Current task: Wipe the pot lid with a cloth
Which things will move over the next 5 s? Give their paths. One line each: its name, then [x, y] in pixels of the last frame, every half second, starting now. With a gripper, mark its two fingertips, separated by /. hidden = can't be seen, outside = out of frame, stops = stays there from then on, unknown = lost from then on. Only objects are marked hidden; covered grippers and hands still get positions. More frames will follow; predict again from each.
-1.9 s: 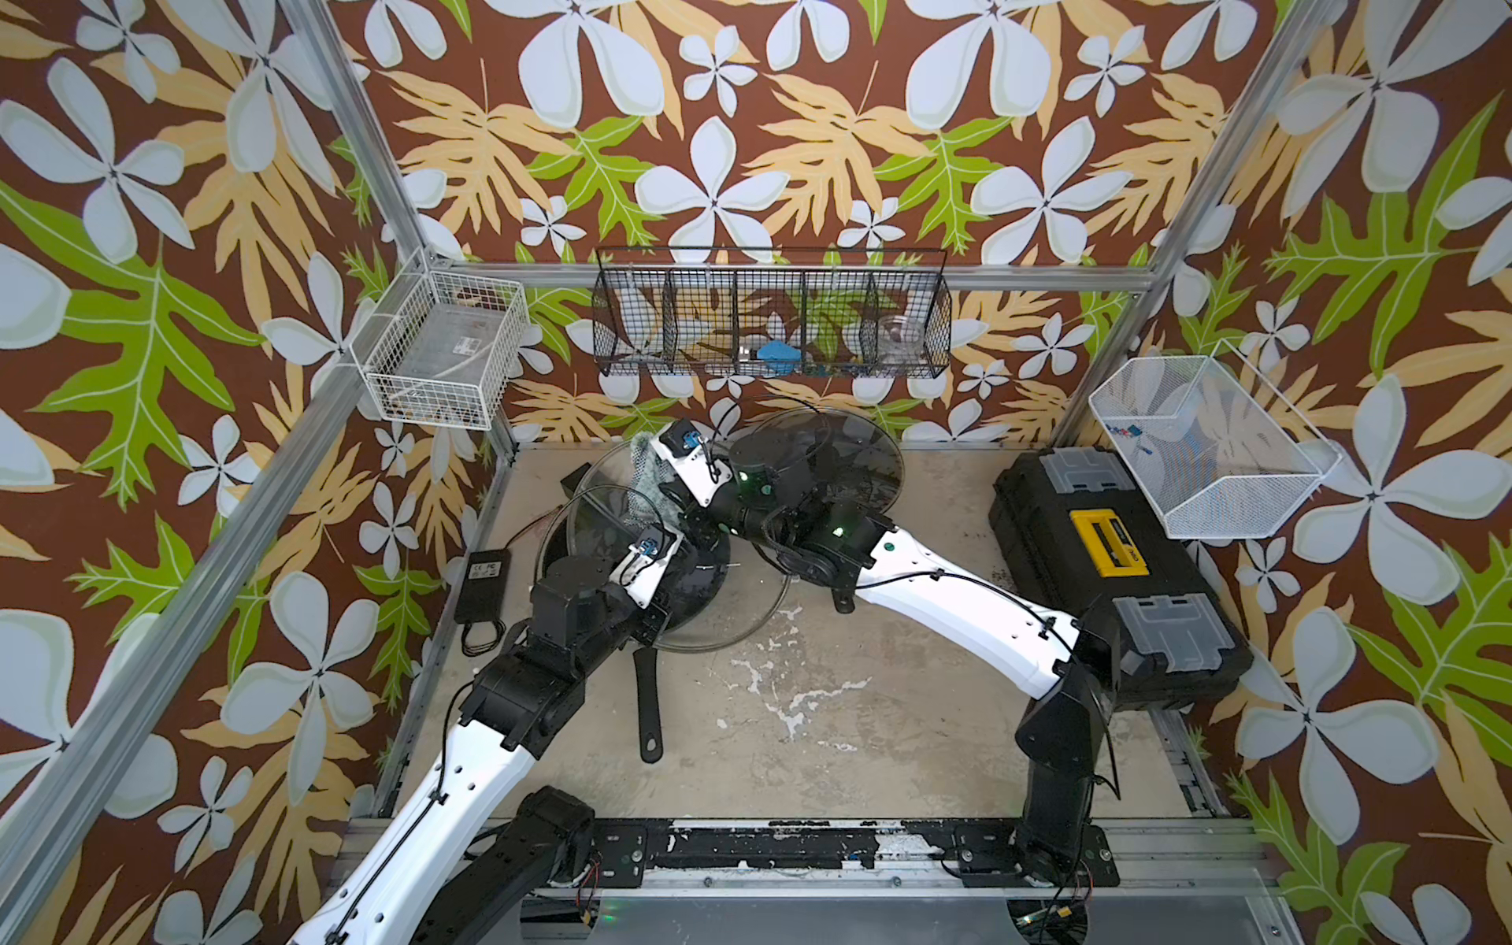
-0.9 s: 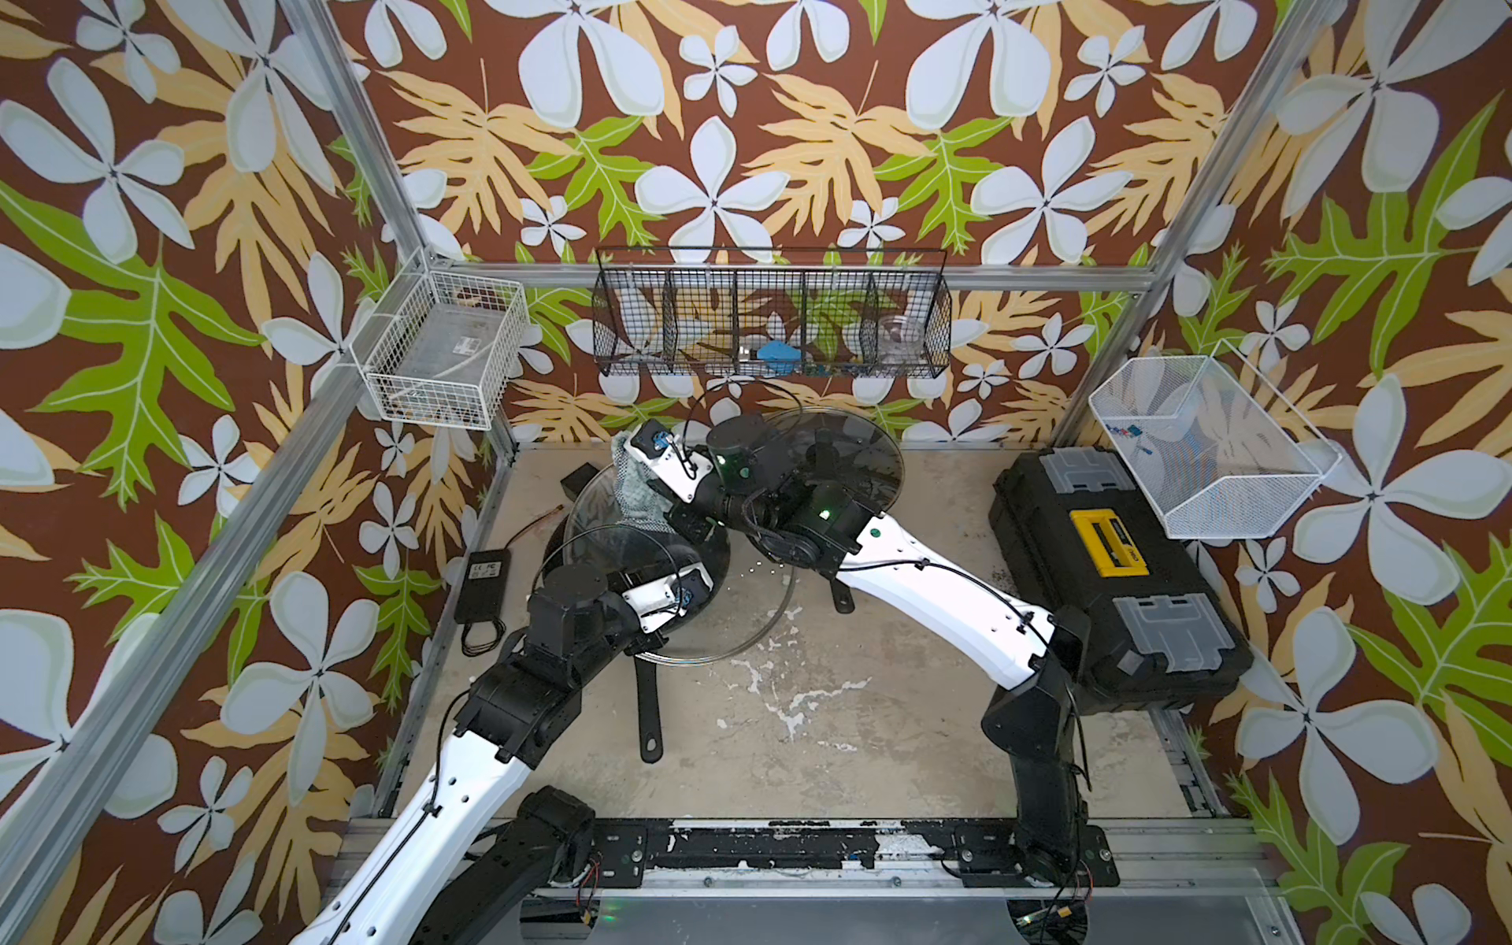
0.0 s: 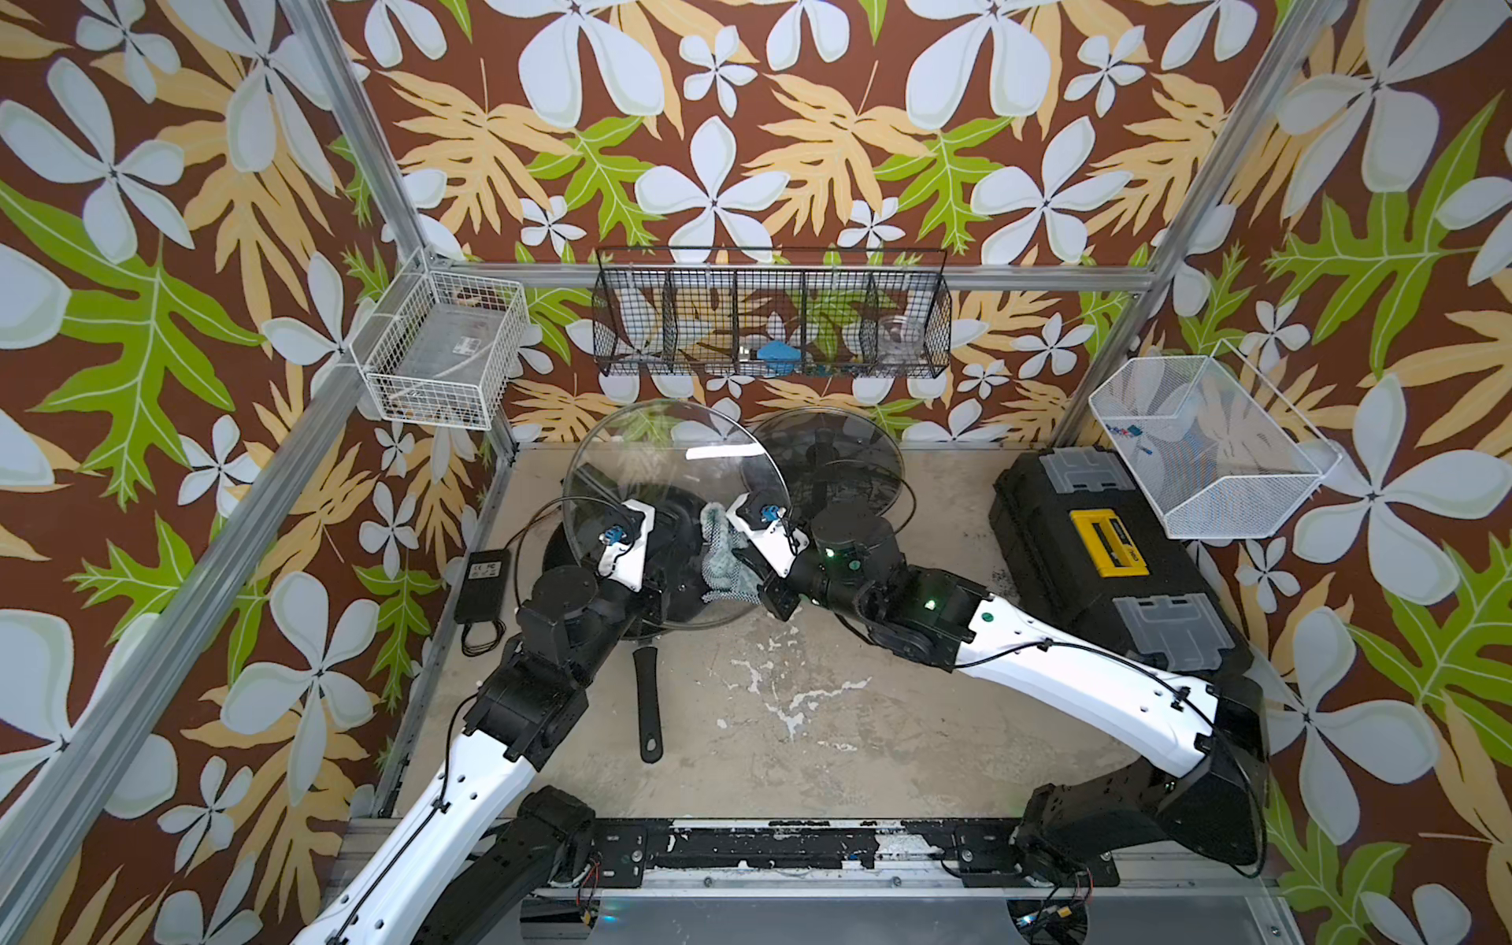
glass pot lid: [676, 515] [662, 482] [671, 508] [695, 551] [692, 552] [677, 526] [671, 502] [693, 537] [705, 564] [697, 551] [688, 518]
grey-green cloth: [728, 553] [694, 568] [704, 491] [645, 495] [705, 485] [721, 539] [702, 561] [693, 487] [657, 489] [710, 522] [710, 575]
robot's left gripper: [654, 531]/[675, 539] [640, 510]/[662, 513] [652, 528]/[673, 541] [676, 561]/[689, 582] [670, 565]/[685, 583] [655, 545]/[676, 554] [650, 523]/[672, 530] [673, 545]/[691, 561] [684, 568]/[696, 589] [668, 558]/[686, 572] [662, 534]/[683, 540]
robot's right gripper: [735, 551]/[738, 547] [700, 568]/[702, 564] [720, 490]/[724, 487] [655, 489]/[658, 486] [712, 478]/[715, 474] [747, 529]/[750, 525] [705, 566]/[708, 562] [710, 480]/[714, 476] [660, 494]/[663, 490] [756, 504]/[759, 501] [710, 578]/[712, 574]

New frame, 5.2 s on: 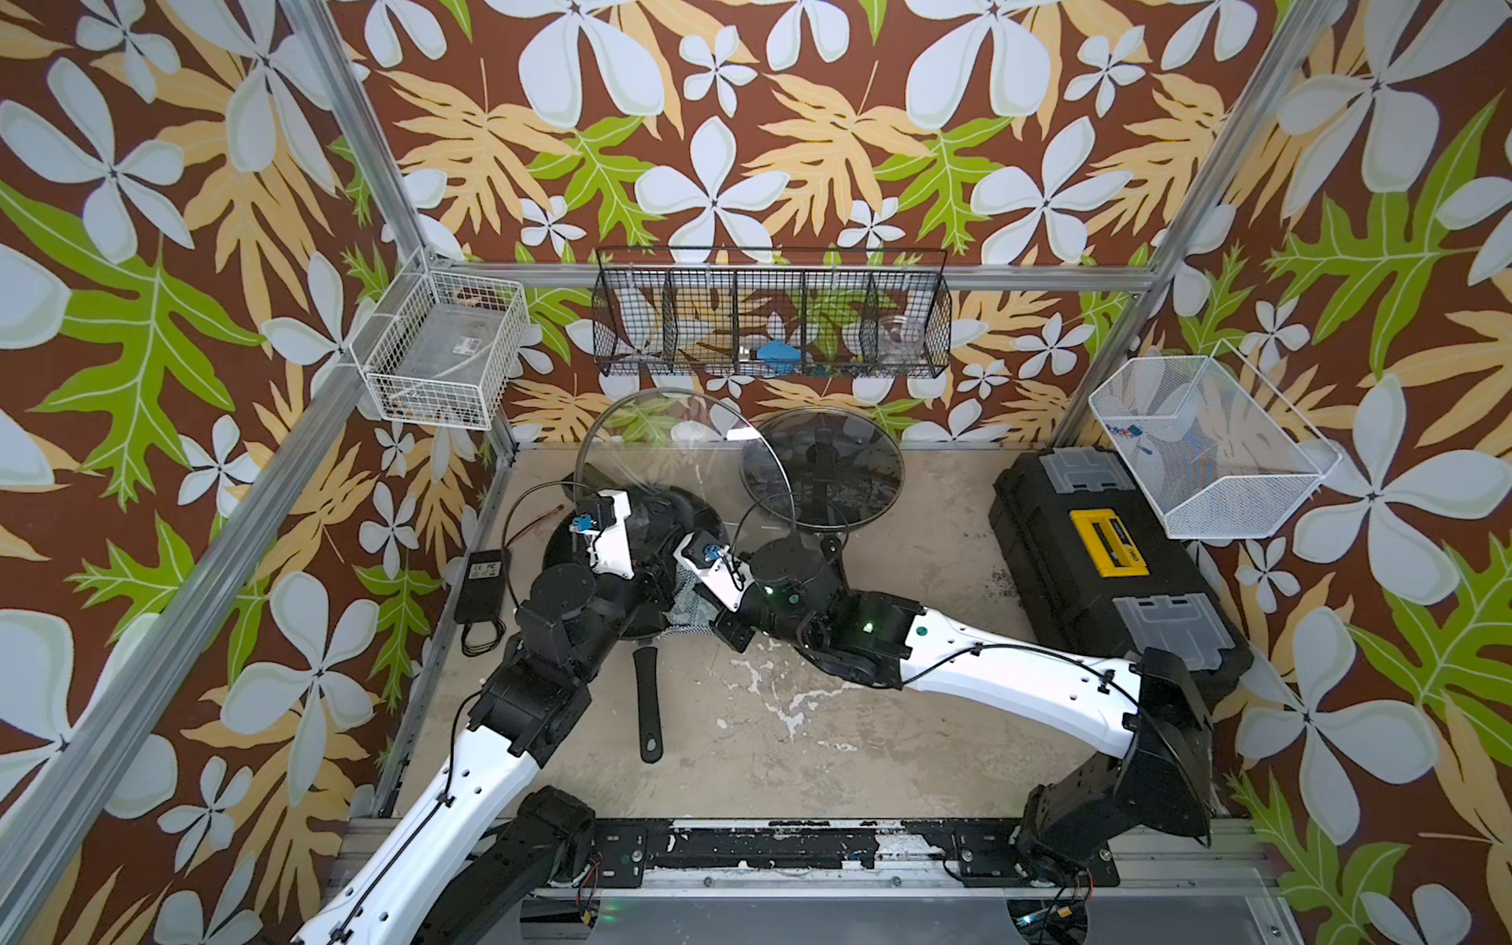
glass pot lid: [685, 501] [661, 484] [692, 534] [714, 576] [708, 583] [705, 572] [700, 540] [665, 524] [643, 536] [641, 539] [636, 550]
grey-green cloth: [692, 600] [721, 532] [677, 517] [642, 504] [652, 490] [711, 473] [772, 510] [788, 533] [777, 550] stops
robot's left gripper: [659, 525]/[679, 528] [641, 516]/[663, 518] [681, 547]/[699, 564] [692, 576]/[701, 599] [688, 587]/[695, 609] [685, 581]/[695, 602] [674, 550]/[693, 564] [648, 528]/[670, 534] [632, 530]/[653, 531] [628, 527]/[647, 526] [623, 540]/[641, 538]
robot's right gripper: [693, 585]/[696, 581] [730, 524]/[733, 520] [694, 468]/[698, 464] [659, 502]/[662, 498] [640, 511]/[642, 507] [731, 472]/[734, 468] [781, 520]/[785, 517] [796, 529]/[799, 526] [780, 545]/[783, 541] stops

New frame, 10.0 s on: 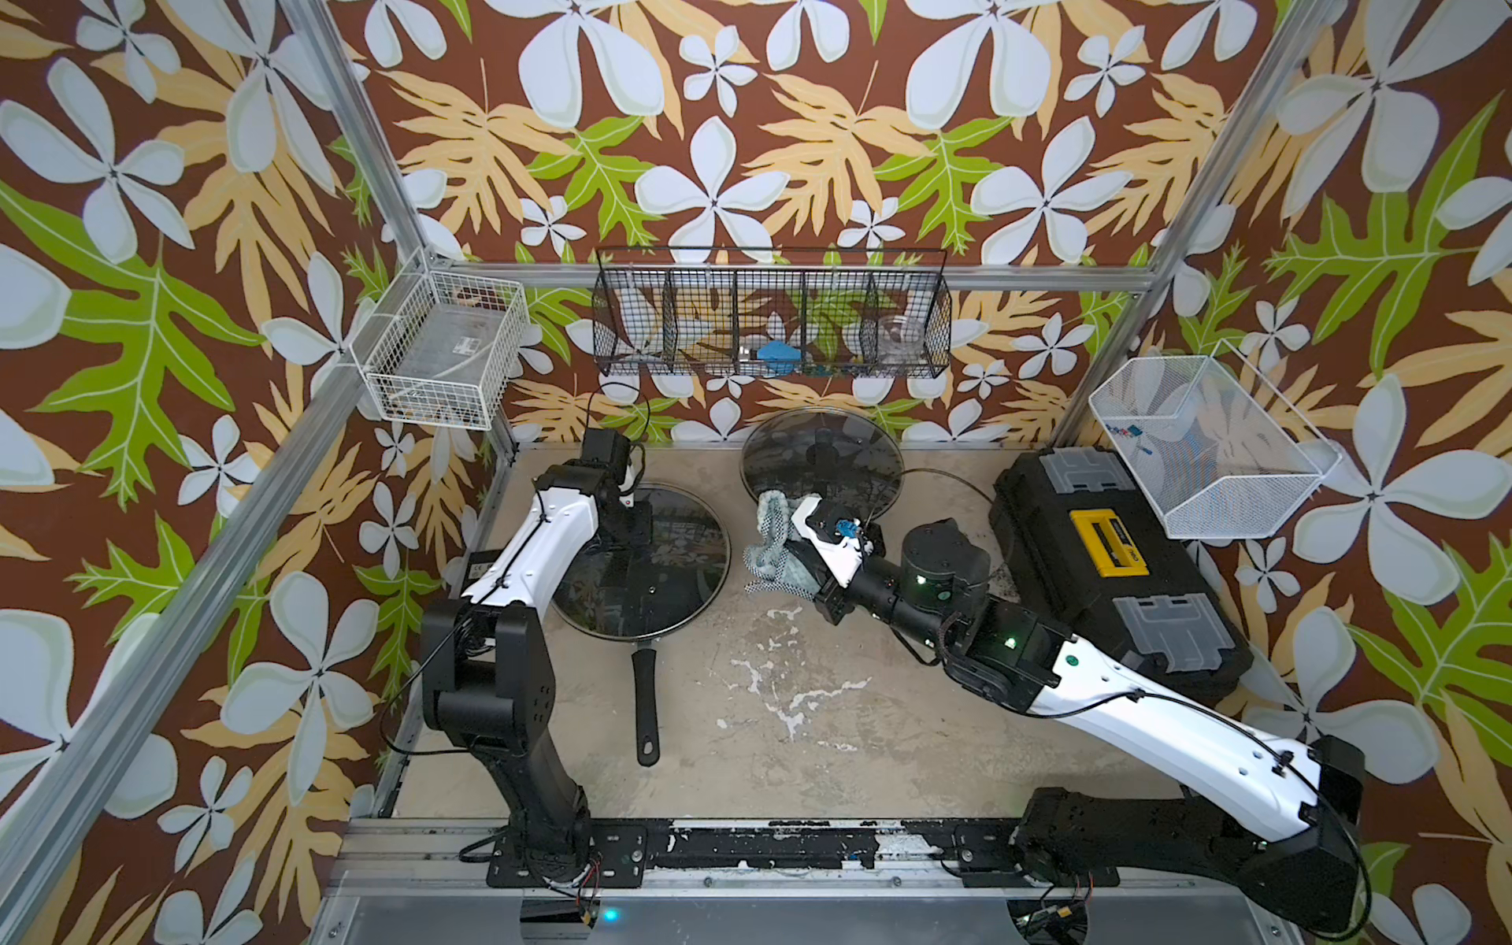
glass pot lid: [822, 470] [822, 470] [822, 470] [822, 470] [822, 470] [823, 470] [824, 470] [846, 487] [844, 495] stops
grey-green cloth: [777, 546] [777, 546] [811, 539] [899, 519] [954, 513] stops
black frying pan: [822, 482] [822, 482] [822, 482] [822, 482] [822, 482] [823, 482] [824, 482] [843, 498] [840, 507] [837, 516] [836, 520]
robot's left gripper: [625, 542]/[643, 541] [619, 545]/[646, 544] [595, 525]/[655, 520] [677, 513]/[738, 514] [795, 555]/[852, 556] [832, 576]/[862, 577] [823, 593]/[844, 594] [813, 608]/[833, 610] [781, 649]/[799, 652] [759, 621]/[816, 631] [804, 521]/[863, 545]
robot's right gripper: [781, 539]/[784, 535] [781, 538]/[784, 534] [815, 531]/[818, 528] [915, 505]/[920, 504] [959, 508]/[964, 507] stops

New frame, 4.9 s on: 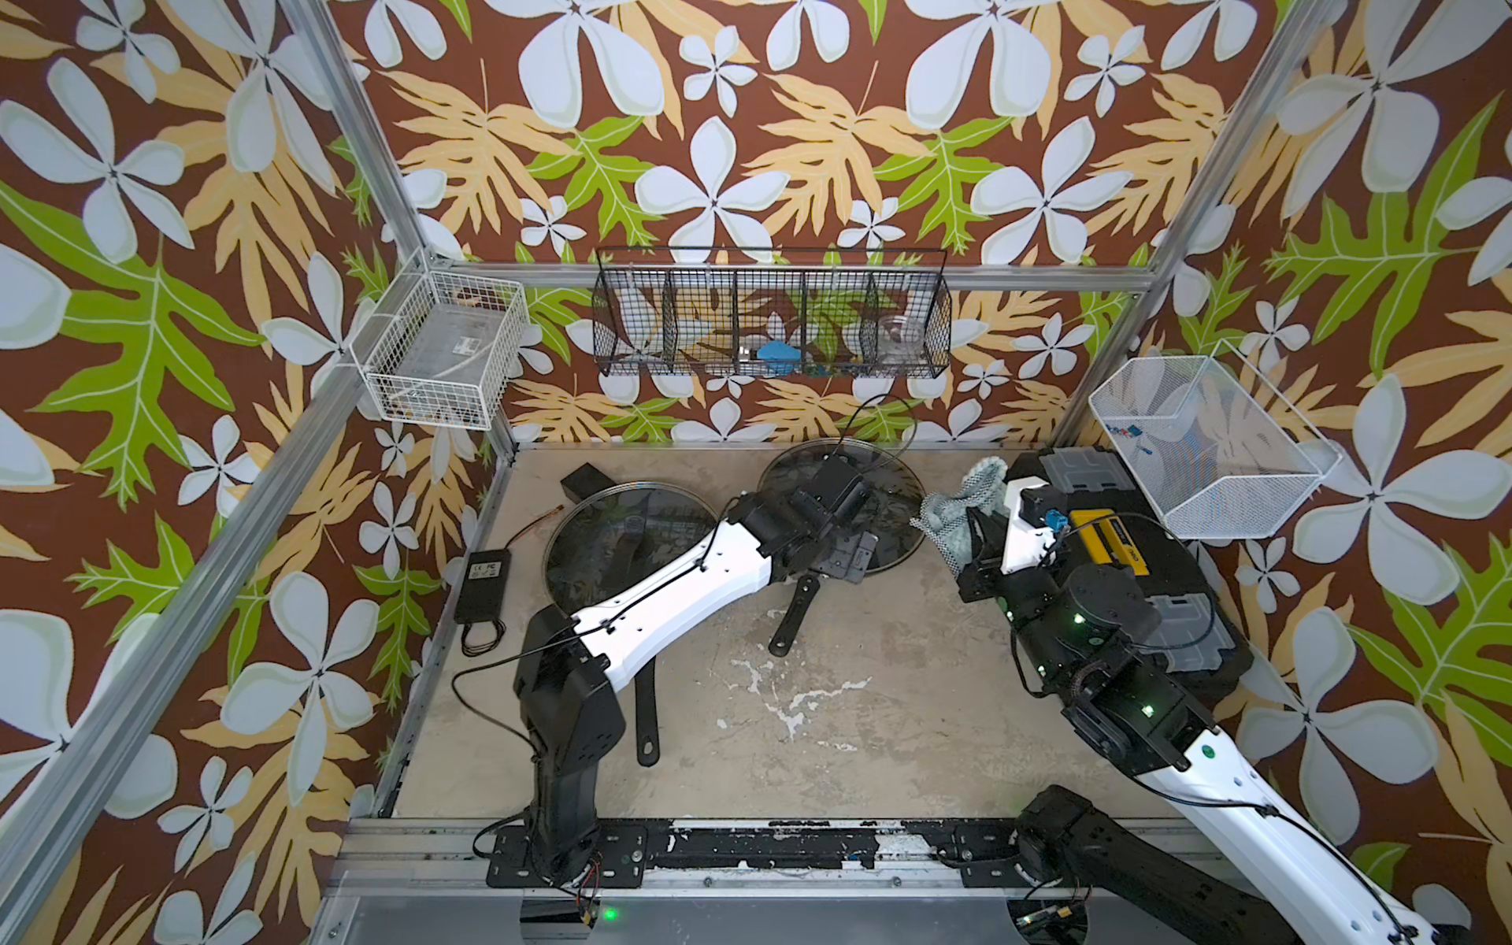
glass pot lid: [841, 506] [841, 506] [841, 506] [841, 509] [833, 528] [815, 551] stops
black frying pan: [836, 520] [836, 520] [836, 520] [836, 523] [828, 542] [810, 565] stops
robot's left gripper: [796, 531]/[857, 555] [800, 520]/[852, 540] [761, 582]/[811, 600] [795, 613]/[815, 620] [777, 629]/[794, 635] [740, 668]/[758, 674] [719, 651]/[779, 669] [737, 588]/[799, 610] [792, 530]/[835, 548] [794, 546]/[819, 557] [796, 546]/[813, 554]

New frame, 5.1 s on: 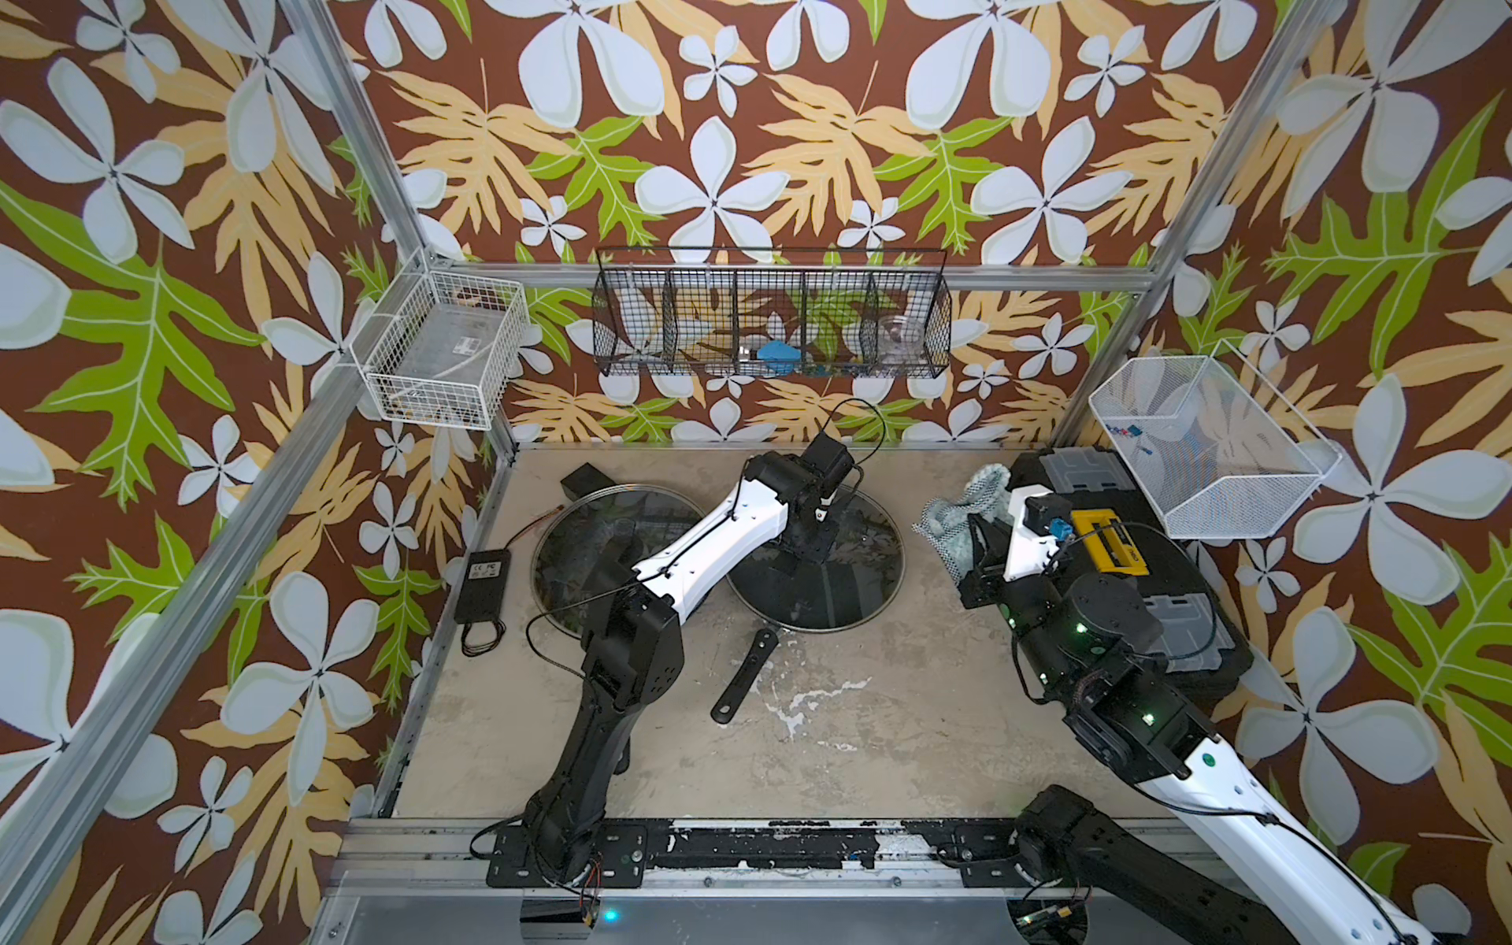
glass pot lid: [813, 553] [806, 555] [808, 551] [814, 539] [825, 527] [837, 523] stops
grey-green cloth: [961, 522] [959, 522] [961, 521] [958, 523] [929, 531] [893, 526] [879, 498] [889, 463] [881, 500] [881, 462] [877, 479]
robot's right gripper: [969, 513]/[974, 512] [967, 514]/[972, 513] [965, 514]/[969, 513] [965, 512]/[970, 511] [931, 517]/[934, 516] [878, 534]/[880, 531] [867, 480]/[869, 477] [877, 441]/[880, 440] [866, 516]/[868, 512] [864, 436]/[867, 433] [863, 454]/[866, 452]

